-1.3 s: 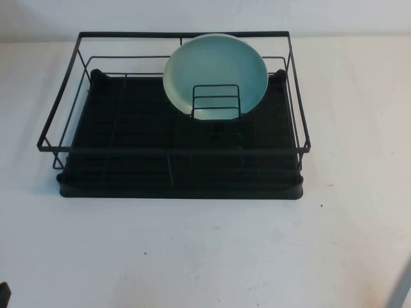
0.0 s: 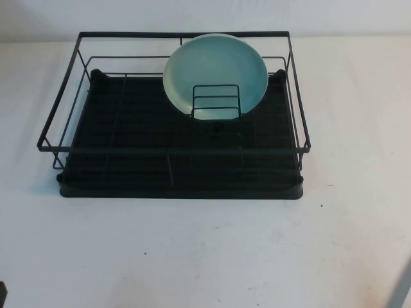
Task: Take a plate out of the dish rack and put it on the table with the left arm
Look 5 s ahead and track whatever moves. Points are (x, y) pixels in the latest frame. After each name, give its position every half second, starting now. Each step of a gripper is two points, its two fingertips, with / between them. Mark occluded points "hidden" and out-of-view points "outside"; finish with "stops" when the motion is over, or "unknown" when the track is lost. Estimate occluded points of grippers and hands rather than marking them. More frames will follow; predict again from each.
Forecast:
light teal plate: (215, 78) (215, 78) (215, 78) (215, 78) (215, 78) (215, 78) (215, 78) (220, 81) (244, 34) (230, 162) (213, 269)
robot's left gripper: (0, 293)/(0, 293) outside outside (7, 39)/(7, 39) (105, 20)/(107, 23) (189, 24)/(204, 54) (202, 19)/(219, 46) (212, 38)/(220, 51) outside (144, 65)/(144, 65) (160, 231)/(161, 231)

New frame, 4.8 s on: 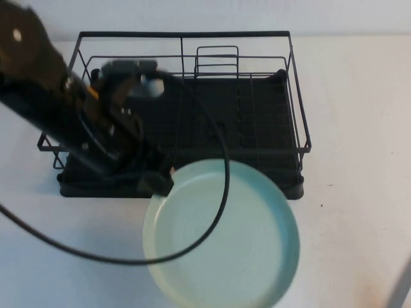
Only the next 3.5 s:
light teal plate: (222, 238) (195, 249) (182, 239) (182, 244) stops
robot's left gripper: (167, 189)/(167, 189) (145, 227)/(145, 227) (118, 215)/(139, 215) (67, 135)/(70, 136) (12, 211)/(12, 211) outside outside outside

